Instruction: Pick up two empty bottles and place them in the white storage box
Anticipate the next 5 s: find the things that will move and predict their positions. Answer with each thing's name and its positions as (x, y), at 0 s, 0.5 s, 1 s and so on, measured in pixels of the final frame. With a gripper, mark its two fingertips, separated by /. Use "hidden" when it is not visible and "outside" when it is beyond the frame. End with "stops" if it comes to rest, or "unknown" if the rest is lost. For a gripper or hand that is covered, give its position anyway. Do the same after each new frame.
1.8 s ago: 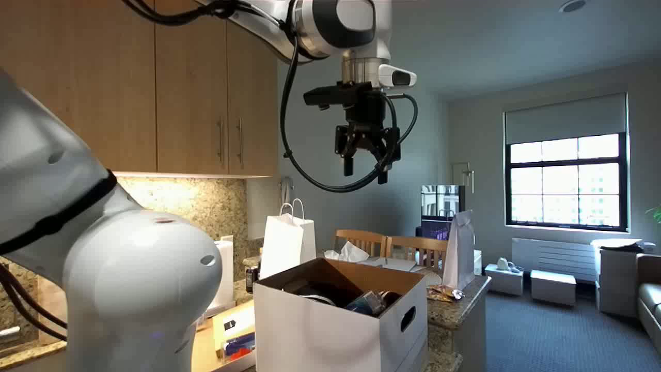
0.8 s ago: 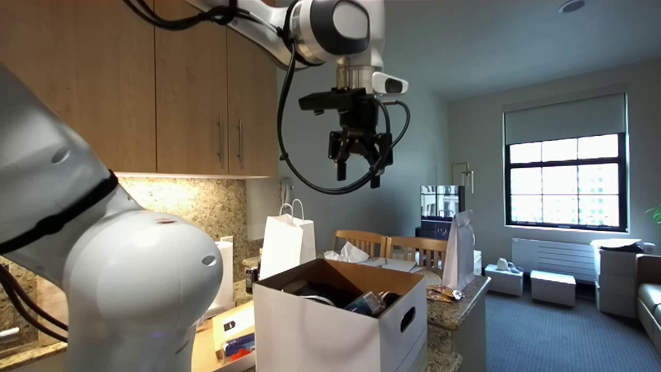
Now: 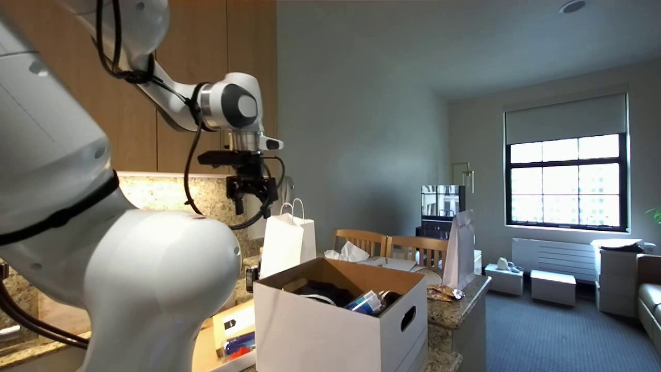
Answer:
gripper: (266, 218)/(241, 215) (236, 232)/(212, 230) (236, 228)/(213, 225) (196, 242)/(169, 239) (168, 262)/(139, 259) (161, 264)/(131, 261) (139, 310)/(113, 302) (141, 307)/(125, 292) (159, 317)/(144, 302) (160, 334)/(146, 320) (163, 330)/(149, 316)

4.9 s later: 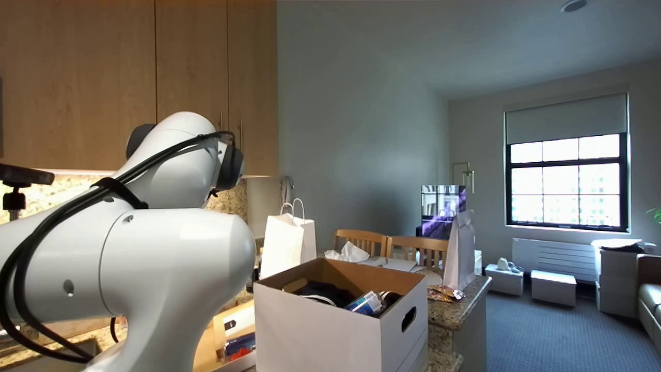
gripper: (162, 329)/(147, 315) (167, 337)/(154, 323) (168, 341)/(152, 328) (172, 338)/(155, 328) (186, 334)/(169, 325) (186, 334)/(169, 328) (184, 326)/(163, 324) (172, 336)/(152, 330) (176, 337)/(158, 329) (172, 335)/(155, 327) (169, 341)/(155, 332)

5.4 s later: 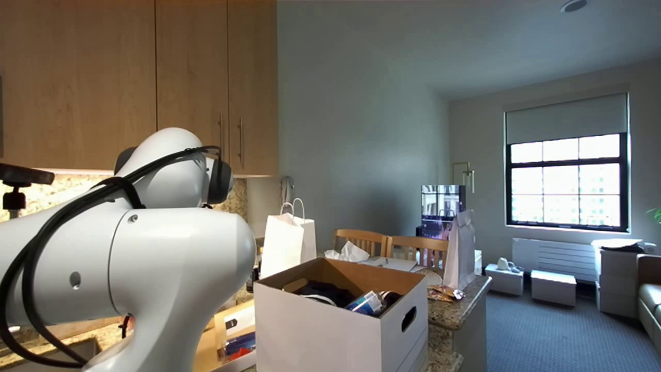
clear plastic bottle with blue label: hidden hidden hidden hidden hidden hidden (273, 220) (313, 239) hidden hidden hidden
gripper: (165, 338)/(157, 334) (165, 340)/(159, 336) (170, 332)/(164, 328) (174, 318)/(169, 313) (170, 296)/(164, 292) (202, 256)/(196, 253) (246, 229)/(241, 224) (280, 220)/(277, 210) (269, 224)/(268, 206) (225, 237)/(221, 224) (225, 208)/(215, 209)

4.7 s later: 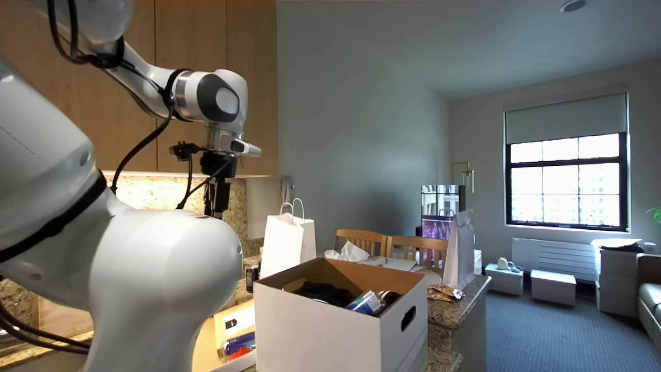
gripper: (216, 229)/(209, 222) (236, 198)/(221, 203) (219, 223)/(196, 226) (196, 275)/(176, 271) (183, 323)/(172, 310) (171, 351)/(173, 332) (178, 370)/(187, 347) (207, 357)/(208, 339) (217, 340)/(211, 326) (230, 341)/(225, 329) (231, 350)/(227, 338)

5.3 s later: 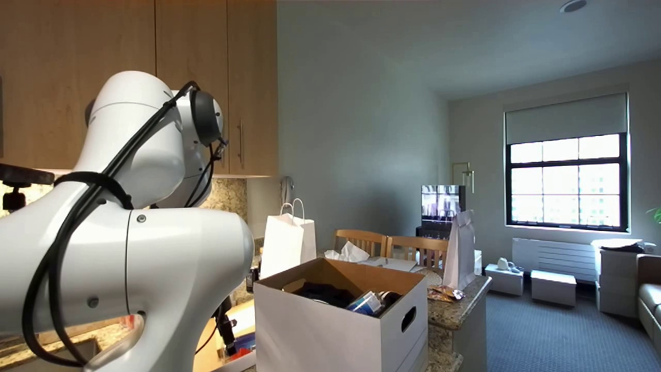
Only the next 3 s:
plastic bottle with blue and red label: (243, 346) (243, 344) (244, 342) (224, 316) hidden (272, 225) (318, 294)
gripper: (232, 354)/(228, 342) (235, 356)/(231, 348) (232, 352)/(229, 344) (209, 325)/(207, 318) (206, 271)/(205, 269) (256, 226)/(254, 223) (290, 203)/(285, 196)

